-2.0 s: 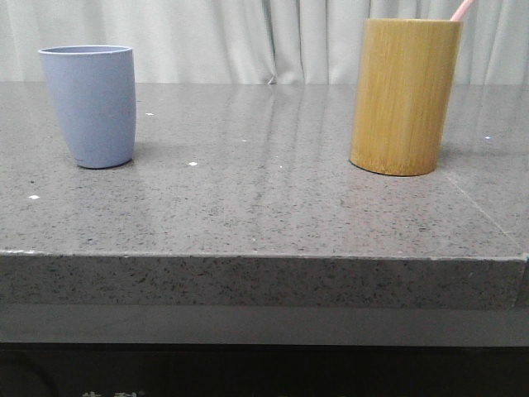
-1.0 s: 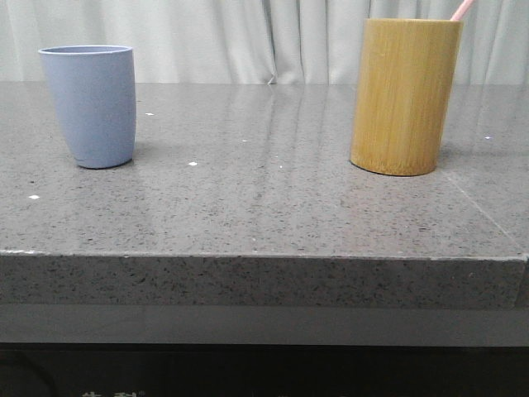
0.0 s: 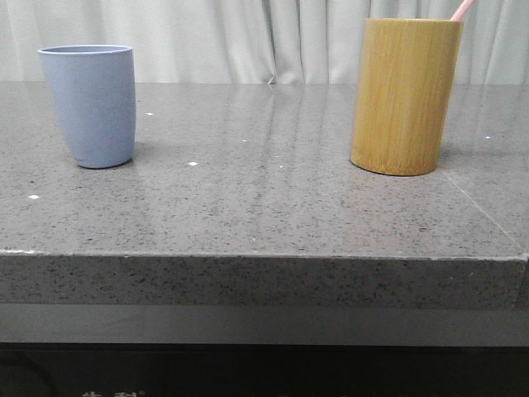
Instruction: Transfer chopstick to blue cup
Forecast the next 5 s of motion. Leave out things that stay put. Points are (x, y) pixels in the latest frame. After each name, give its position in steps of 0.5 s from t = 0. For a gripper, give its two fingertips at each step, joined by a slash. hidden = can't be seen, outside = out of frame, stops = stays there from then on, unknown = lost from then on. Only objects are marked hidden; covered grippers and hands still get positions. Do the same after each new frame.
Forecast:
blue cup: (93, 106) (93, 106) (93, 106) (93, 106) (93, 106) (93, 106) (91, 105) (125, 71) (203, 52) (263, 94) (265, 105)
black gripper: outside outside outside outside outside (76, 33)/(145, 38) (103, 78)/(143, 84) (149, 45)/(164, 49) (228, 25)/(243, 28) (292, 71)/(308, 75) (288, 82)/(313, 88)

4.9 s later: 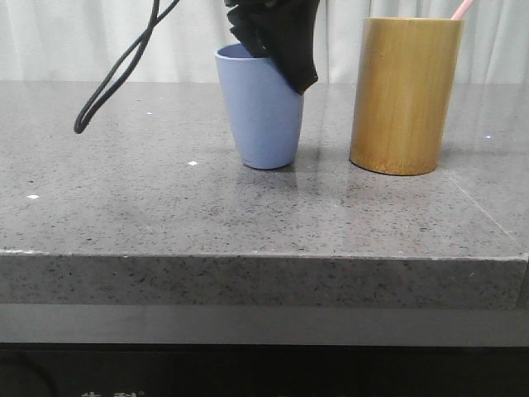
pink chopstick: (430, 56) (430, 56) (430, 56) (430, 56) (430, 56) (430, 56) (430, 56) (430, 56) (430, 56) (438, 55) (439, 26)
black gripper: (292, 84)/(307, 88) (277, 77)/(333, 84) (263, 47)/(322, 45) (250, 16)/(312, 6) outside outside outside outside outside outside outside

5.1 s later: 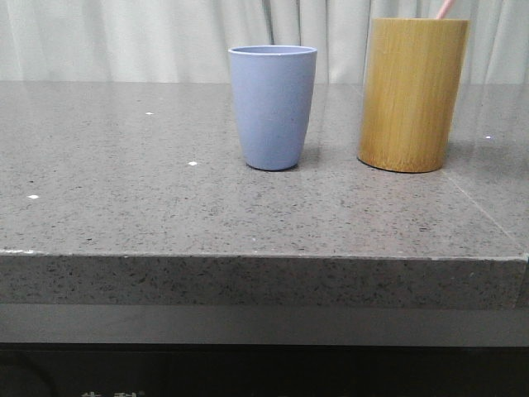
bamboo holder: (411, 94) (404, 93) (397, 92) (392, 91) stops
pink chopstick: (439, 18) (382, 13) (326, 8) (280, 4) (274, 14) (264, 36) (276, 47) (303, 51) stops

